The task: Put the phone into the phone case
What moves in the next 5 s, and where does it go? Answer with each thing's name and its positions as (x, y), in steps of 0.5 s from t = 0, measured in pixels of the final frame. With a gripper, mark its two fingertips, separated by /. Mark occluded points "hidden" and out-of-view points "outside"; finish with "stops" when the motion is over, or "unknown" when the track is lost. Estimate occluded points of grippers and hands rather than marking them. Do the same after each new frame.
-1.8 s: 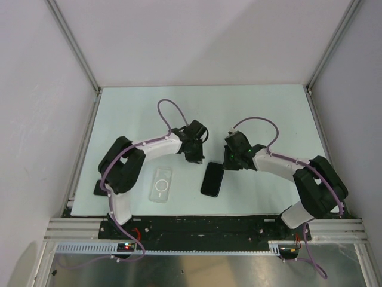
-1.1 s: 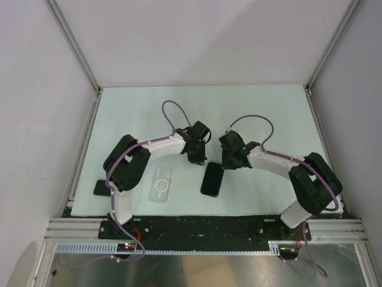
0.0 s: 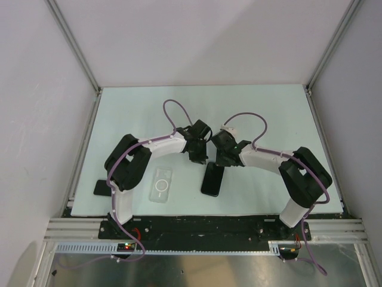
robot's left gripper: (204, 163)/(205, 163) (205, 161)/(206, 161) (207, 163)/(209, 163) (205, 163)/(208, 164) (207, 163)/(209, 163) (208, 164)/(210, 165) (206, 165)/(209, 165) (205, 165)/(208, 165) (203, 163)/(209, 163) (198, 174)/(204, 175) (203, 177)/(208, 178)
robot's right gripper: (220, 165)/(221, 165) (221, 162)/(223, 162) (226, 162)/(229, 162) (227, 168)/(230, 169) (225, 167)/(228, 168) (222, 168)/(226, 169) (221, 169)/(224, 170) (222, 170)/(224, 171) (220, 170)/(227, 171) (219, 182)/(225, 183) (219, 181)/(222, 182)

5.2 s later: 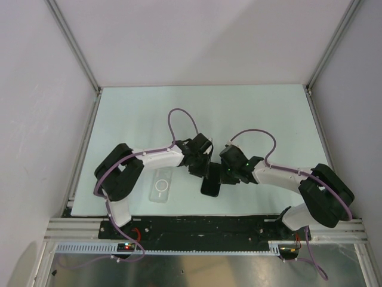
black phone in dark case: (213, 179) (213, 179) (213, 179) (213, 179) (213, 179) (213, 179) (228, 158) (231, 143) stops
robot's left gripper: (203, 176)/(208, 177) (182, 161)/(188, 161) (176, 169)/(182, 169) (176, 171)/(182, 171) (176, 171)/(182, 171) (176, 171)/(182, 171) (176, 172)/(182, 171) (174, 171)/(181, 170) (173, 169)/(179, 168) (166, 166)/(172, 164) (143, 173)/(149, 168)
robot's right gripper: (219, 181)/(222, 181) (210, 174)/(229, 178) (203, 170)/(222, 176) (205, 174)/(225, 179) (205, 176)/(224, 181) (206, 177)/(222, 179) (225, 154)/(241, 155) (224, 143)/(239, 141) (225, 141)/(243, 140) (222, 132)/(240, 134) (188, 171)/(199, 170)

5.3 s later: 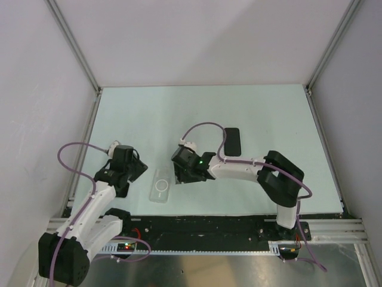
clear phone case: (161, 185) (161, 185) (162, 185) (177, 181) (196, 172) stops
black phone: (112, 188) (112, 188) (112, 188) (112, 188) (112, 188) (112, 188) (112, 188) (115, 182) (119, 176) stops
robot's left gripper: (140, 172)/(145, 166) (136, 171)/(141, 165) (135, 171)/(141, 165) (135, 172)/(141, 165) (119, 188)/(127, 172) (109, 200)/(114, 180) (110, 199)/(115, 179) (110, 191)/(113, 180) (118, 184)/(123, 173) (121, 185)/(126, 167) (120, 186)/(124, 170)
robot's right gripper: (177, 181)/(188, 179) (164, 183)/(172, 181) (169, 185)/(175, 183) (186, 177)/(186, 177) (204, 167)/(205, 166) (196, 164)/(211, 158) (201, 160)/(216, 155) stops

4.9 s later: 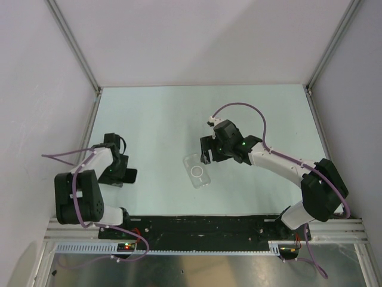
clear phone case: (197, 171) (197, 171) (197, 171) (197, 171) (197, 171) (195, 171) (193, 171) (193, 171) (193, 171) (191, 169) (189, 167)
black phone: (120, 175) (120, 176) (143, 178) (166, 182) (180, 185) (180, 185) (180, 185) (180, 185) (180, 185) (182, 187) (187, 191)
robot's left gripper: (120, 186)/(124, 169) (120, 185)/(124, 171) (138, 184)/(146, 172) (172, 190)/(183, 180) (173, 188)/(188, 176) (149, 170)/(165, 158) (144, 164)/(160, 154) (150, 173)/(162, 166) (155, 177)/(162, 173) (160, 177)/(166, 174) (166, 183)/(172, 180)
robot's right gripper: (202, 160)/(216, 156) (203, 161)/(217, 157) (203, 160)/(218, 156) (206, 160)/(220, 157) (206, 160)/(219, 158) (207, 170)/(212, 168) (203, 164)/(206, 163) (205, 161)/(210, 160) (210, 191)/(212, 190) (208, 180)/(210, 180) (208, 169)/(215, 169)

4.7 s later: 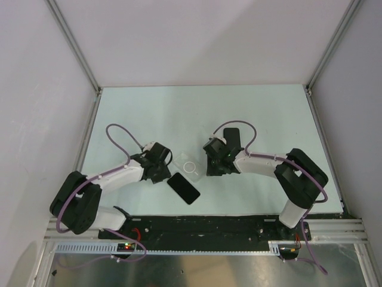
black phone: (183, 188) (190, 193) (190, 193) (190, 193) (190, 193) (190, 193) (190, 192) (191, 187) (192, 170) (193, 166) (191, 167)
robot's left gripper: (163, 179)/(169, 177) (167, 185)/(173, 182) (154, 176)/(163, 169) (152, 169)/(161, 162) stops
robot's right gripper: (208, 174)/(210, 174) (200, 176)/(215, 173) (192, 196)/(206, 184) (188, 204)/(201, 189) (186, 204)/(200, 190) (185, 202)/(196, 191) (189, 200)/(200, 189) (190, 196)/(201, 184) (191, 178)/(202, 168) (191, 172)/(202, 162) (190, 173)/(200, 163)

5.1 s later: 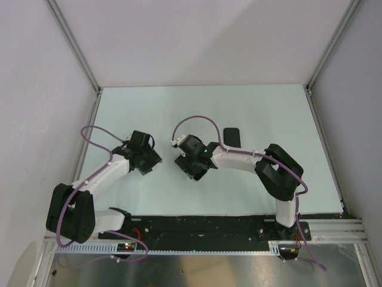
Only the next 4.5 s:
clear phone case: (189, 167) (189, 167) (189, 167) (189, 167) (189, 167) (189, 167) (189, 167) (189, 167) (195, 174) (196, 175)
black phone: (191, 167) (190, 167) (189, 167) (189, 167) (189, 167) (189, 167) (189, 167) (189, 167) (196, 174) (196, 175)
robot's left gripper: (151, 169)/(160, 161) (152, 169)/(160, 161) (153, 166)/(161, 159) (156, 160)/(164, 153) (168, 156)/(173, 154) (170, 159)/(175, 156) (166, 151)/(170, 149) (172, 154)/(174, 153) (175, 167)/(176, 166) (172, 170)/(175, 169)
robot's right gripper: (189, 173)/(200, 163) (187, 172)/(197, 161) (186, 174)/(197, 163) (184, 170)/(197, 159) (201, 164)/(216, 159) (206, 168)/(221, 165) (203, 164)/(216, 162) (195, 157)/(206, 154) (194, 155)/(204, 152) (191, 160)/(200, 156)

